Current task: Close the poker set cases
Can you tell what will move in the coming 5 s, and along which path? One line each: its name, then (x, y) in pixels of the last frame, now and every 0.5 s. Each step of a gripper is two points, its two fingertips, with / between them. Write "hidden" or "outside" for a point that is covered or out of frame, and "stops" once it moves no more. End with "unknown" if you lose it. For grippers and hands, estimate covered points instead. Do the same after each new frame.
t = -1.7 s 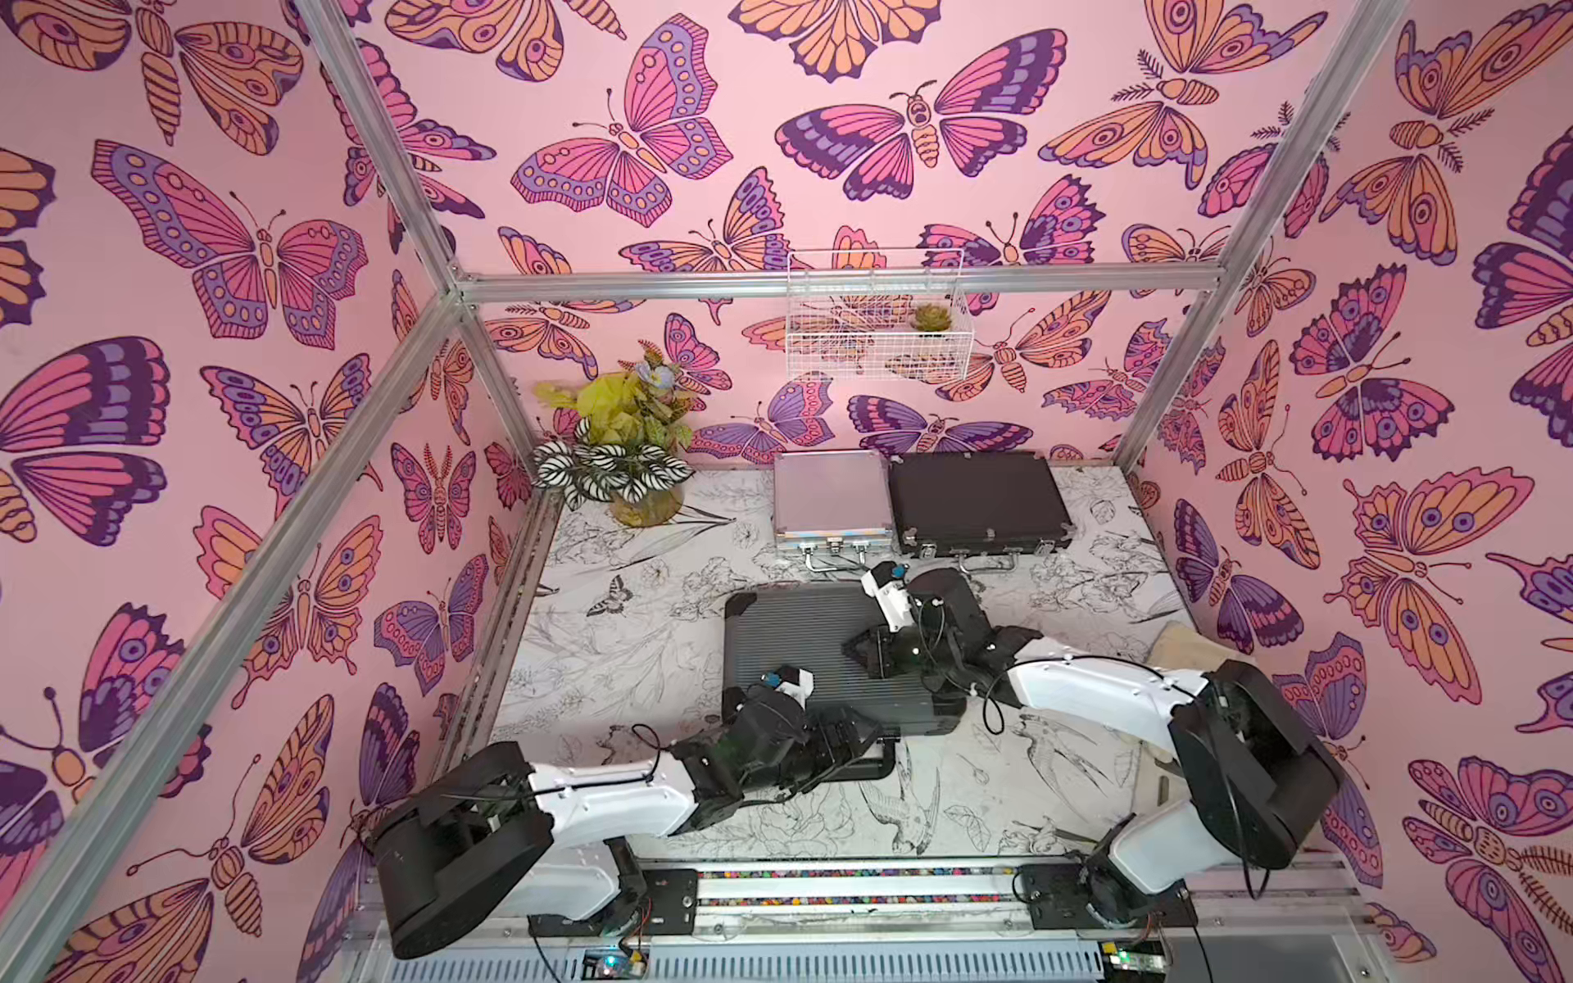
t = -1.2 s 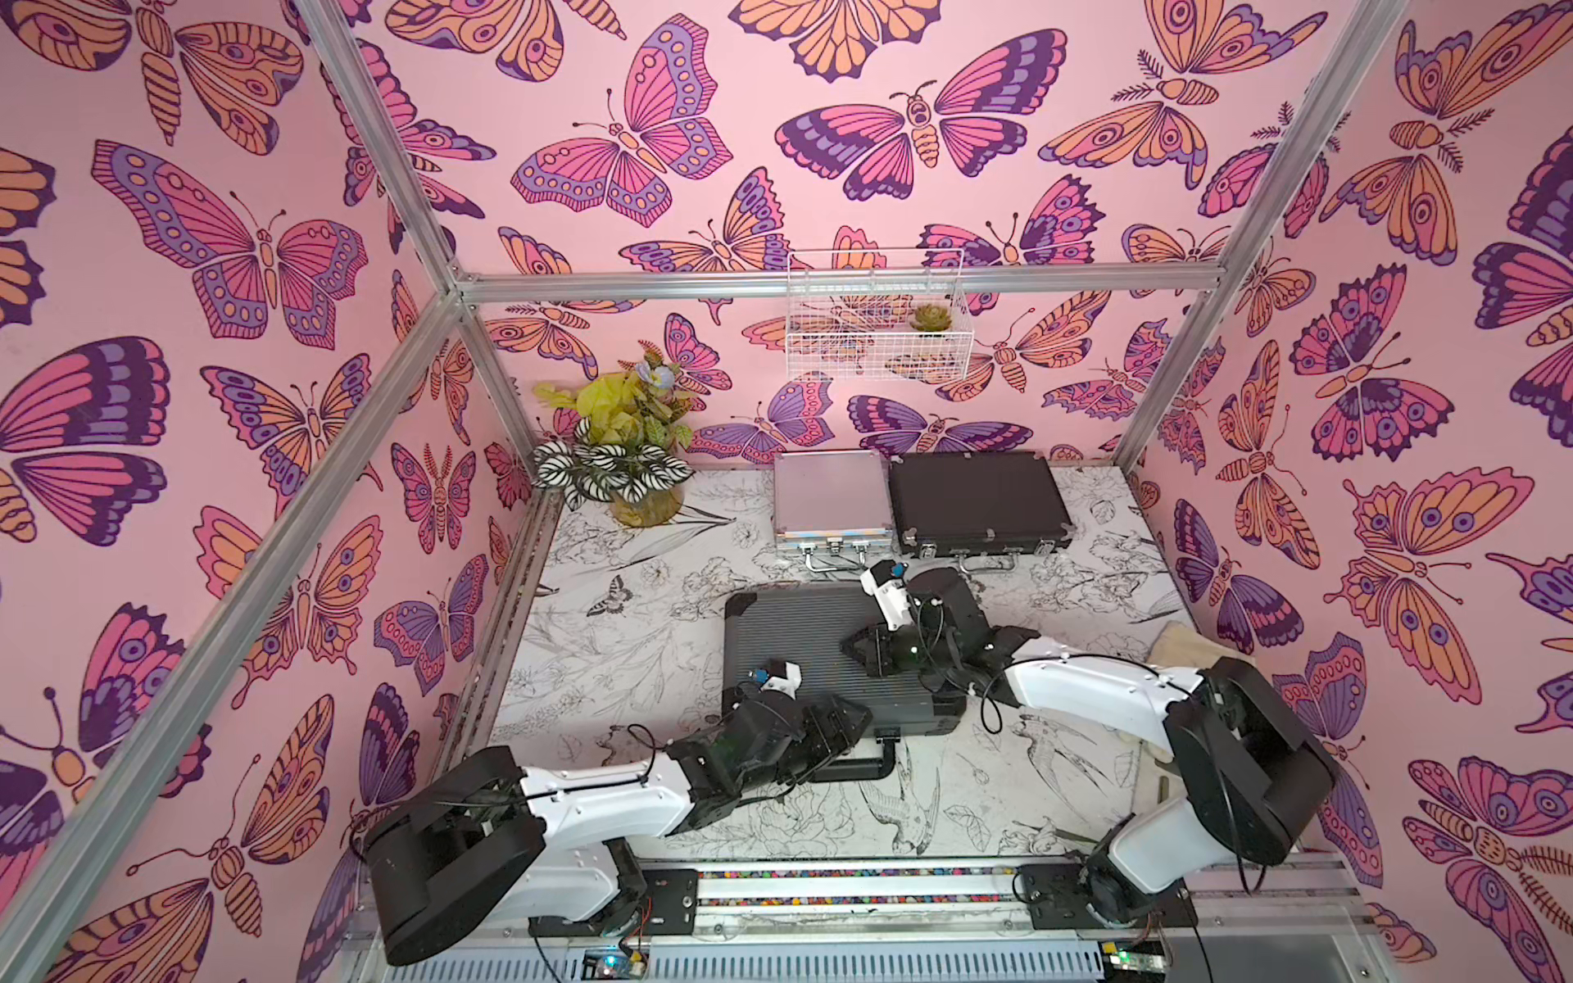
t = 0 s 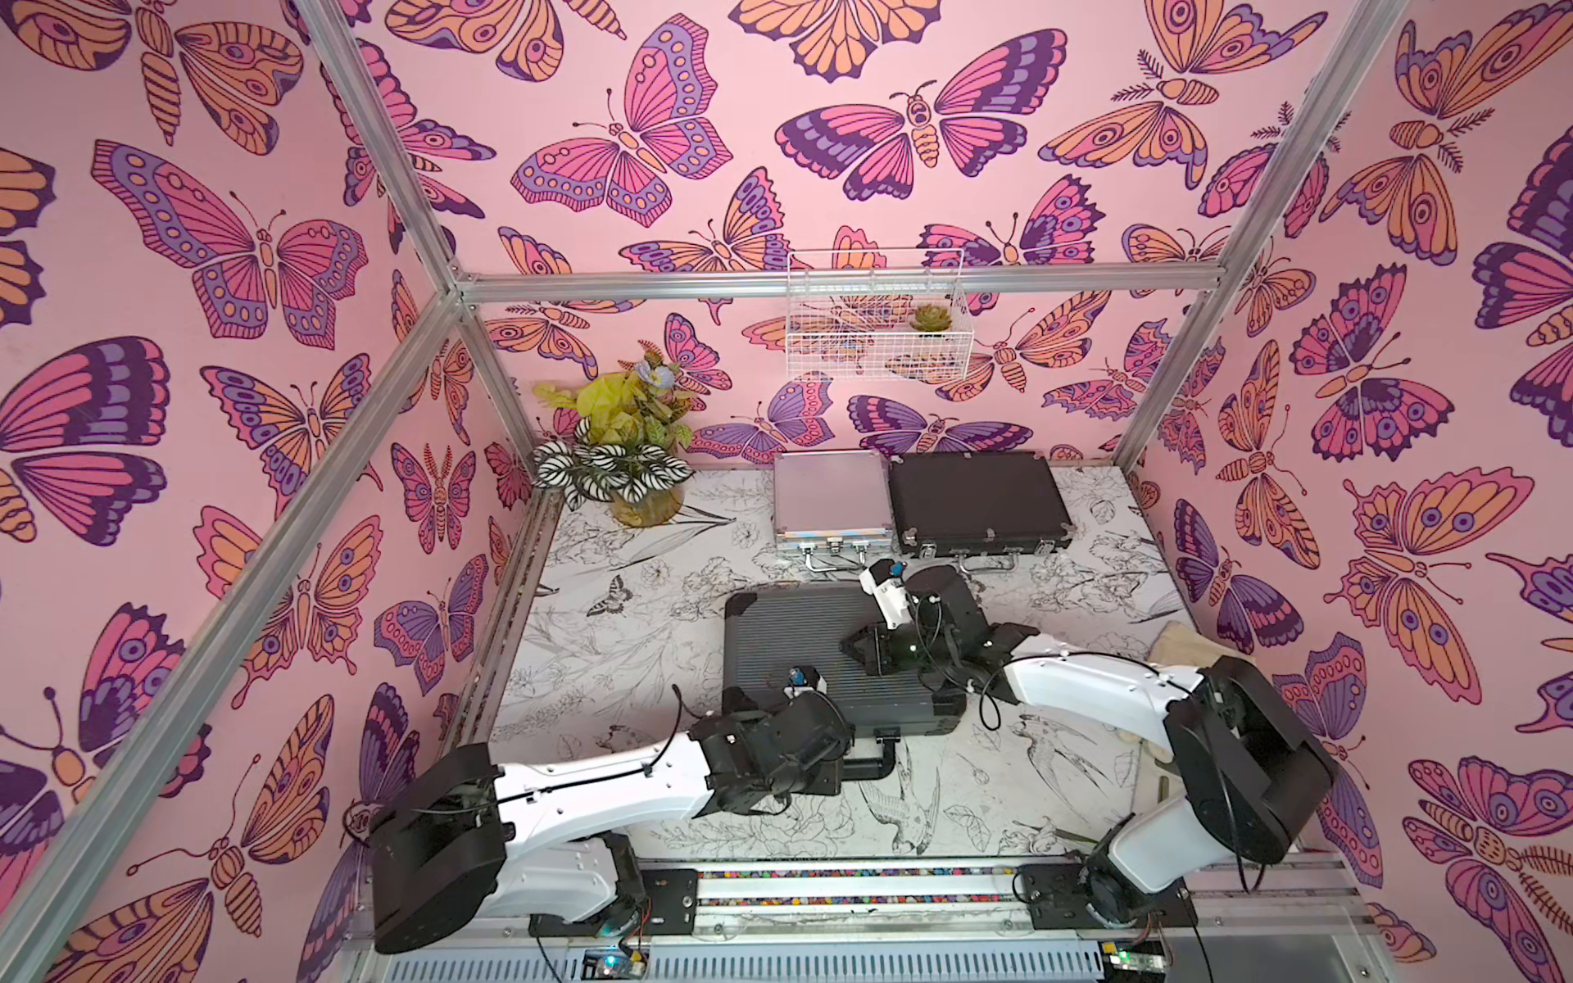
robot's left gripper: (821, 759)/(840, 760) (838, 761)/(839, 761) (838, 747)/(838, 746) (851, 754)/(852, 754) (863, 750)/(864, 751) (836, 772)/(837, 773) (844, 756)/(845, 757) stops
robot's right gripper: (842, 648)/(845, 648) (842, 648)/(845, 648) (842, 648)/(845, 647) (842, 648)/(845, 647) (846, 644)/(849, 644) (868, 628)/(871, 628) stops

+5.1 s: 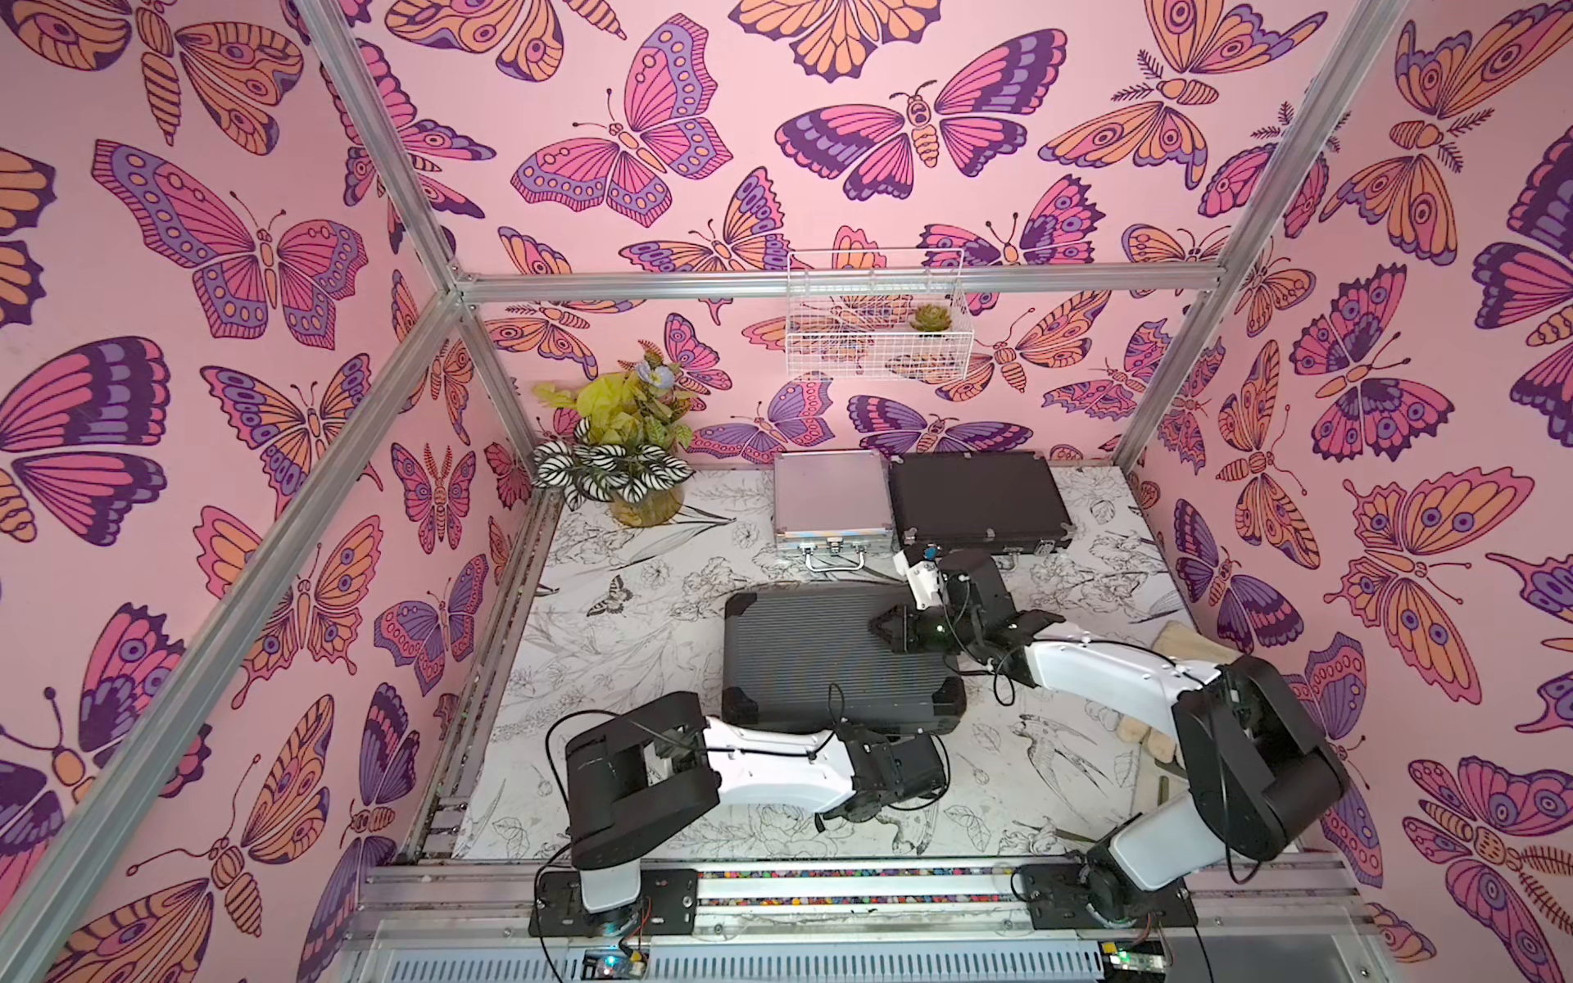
large dark grey ribbed poker case: (843, 668) (843, 668) (843, 668) (843, 668) (843, 668) (843, 668) (843, 668) (843, 668) (843, 668) (811, 663) (740, 651)
robot's left gripper: (838, 751)/(839, 752) (837, 751)/(837, 752) (856, 714)/(858, 718) (822, 688)/(830, 695) (773, 671)/(799, 677) (718, 653)/(751, 647) (715, 653)/(750, 645) (710, 650)/(743, 641) (718, 643)/(750, 633) (696, 639)/(728, 629) (671, 623)/(705, 614)
robot's right gripper: (870, 628)/(873, 628) (870, 628)/(873, 628) (871, 628)/(873, 628) (871, 628)/(874, 628) (882, 630)/(885, 630) (886, 635)/(895, 635) (905, 629)/(930, 633) (937, 643)/(971, 652) (920, 646)/(948, 654) (888, 638)/(914, 645) (820, 619)/(843, 625)

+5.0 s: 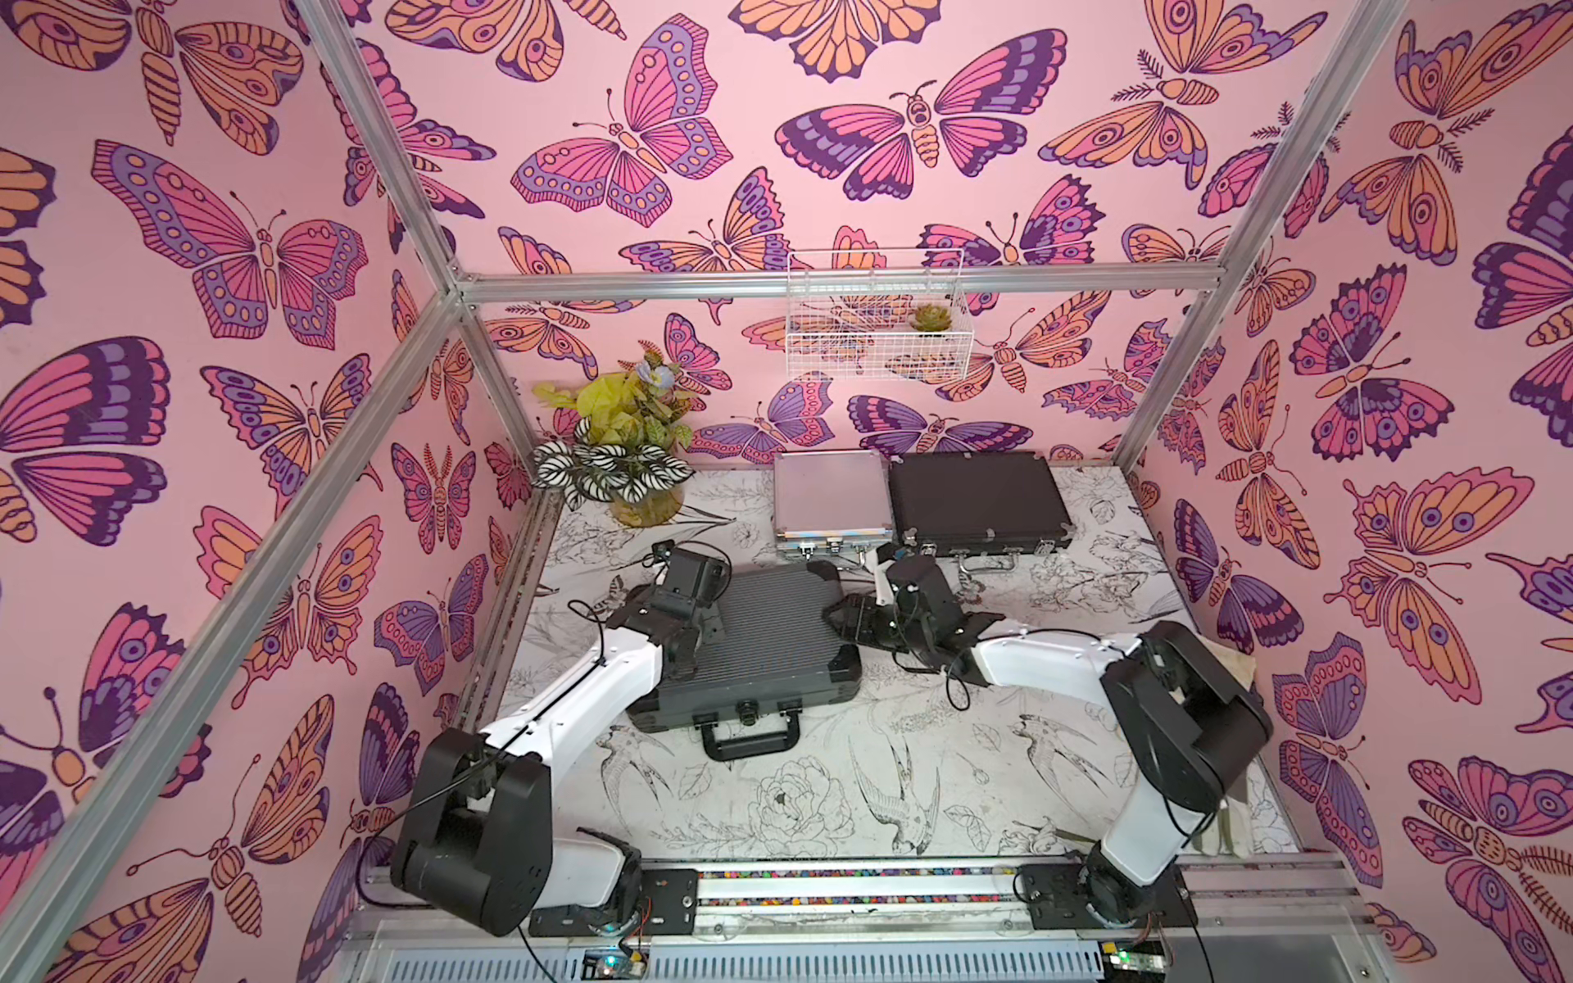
large dark grey ribbed poker case: (740, 651) (691, 656) (691, 656) (691, 656) (691, 656) (675, 642) (666, 623) (663, 600) (659, 577) stops
robot's left gripper: (671, 623)/(705, 614) (693, 621)/(724, 612) (665, 667)/(723, 628) (650, 733)/(693, 675) (645, 724)/(675, 665) (637, 703)/(658, 648) (621, 674)/(640, 624) (625, 646)/(642, 599) (630, 629)/(646, 583) (644, 624)/(664, 577) (643, 627)/(688, 582)
robot's right gripper: (820, 619)/(843, 625) (782, 637)/(803, 644) (794, 644)/(815, 649) (793, 645)/(813, 650) (784, 647)/(803, 651) (768, 627)/(786, 633) (753, 611)/(770, 617) (750, 587)/(766, 595) (746, 564)/(762, 573) (750, 564)/(766, 573) (815, 554)/(846, 563)

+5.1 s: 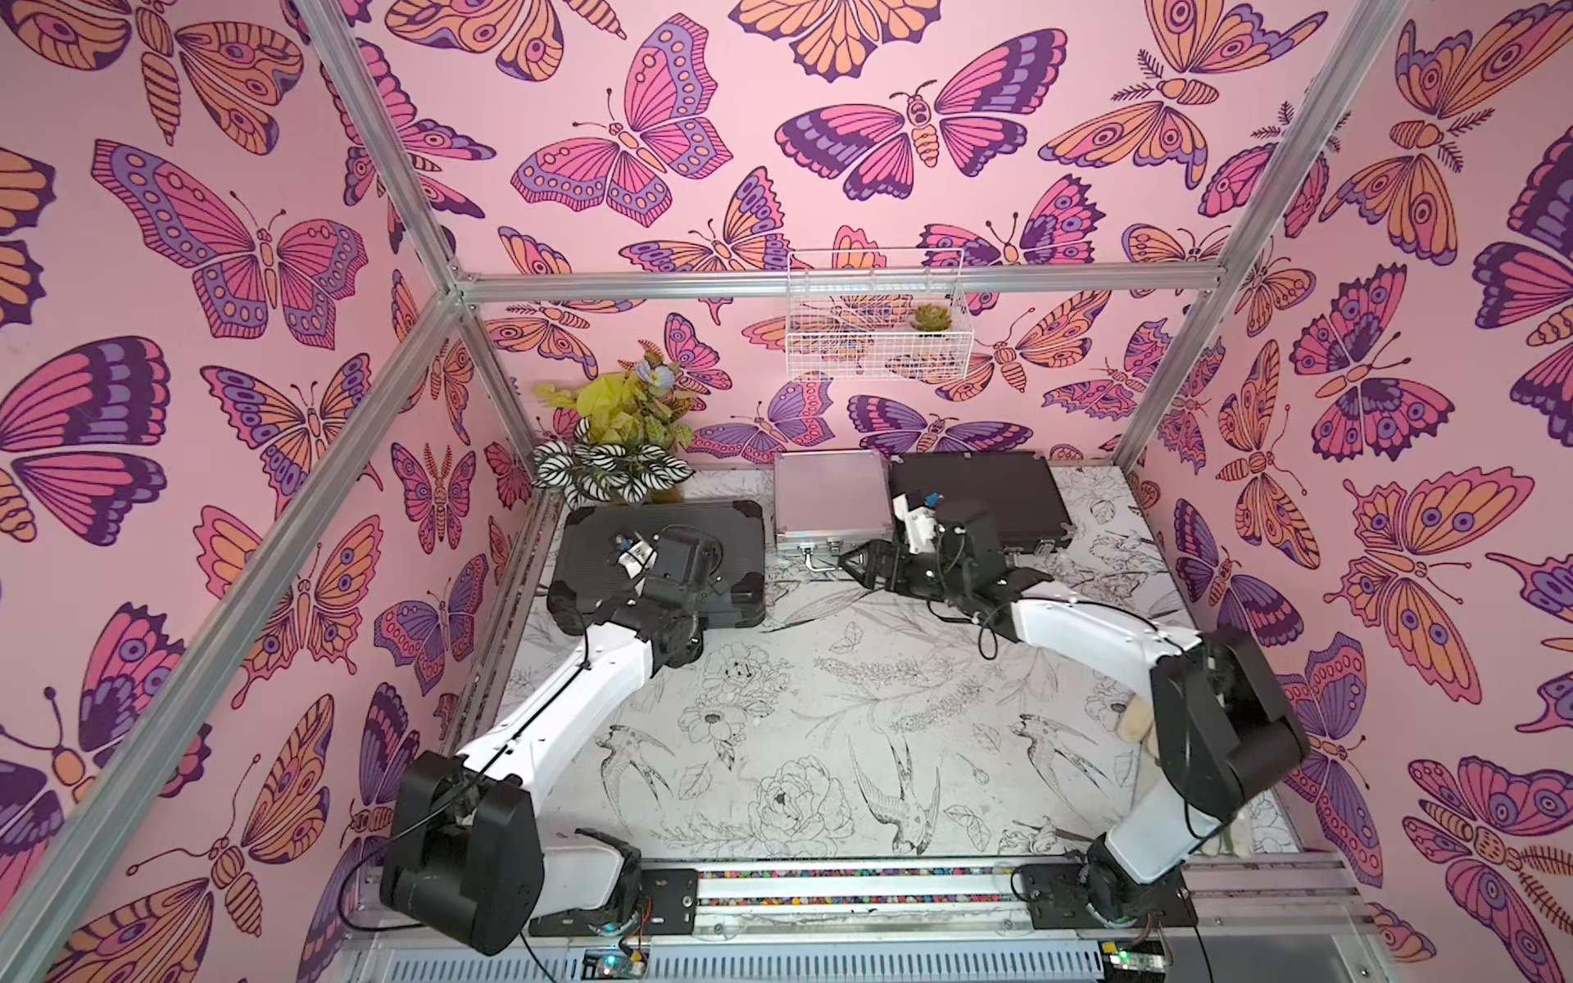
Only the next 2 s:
robot's left gripper: (647, 609)/(699, 570) (617, 595)/(679, 582) (580, 598)/(641, 582) (590, 602)/(651, 589) (597, 593)/(658, 582)
robot's right gripper: (841, 561)/(879, 569) (1009, 569)/(1063, 589) (1031, 584)/(1085, 610) (1041, 583)/(1097, 610) (1044, 588)/(1108, 605)

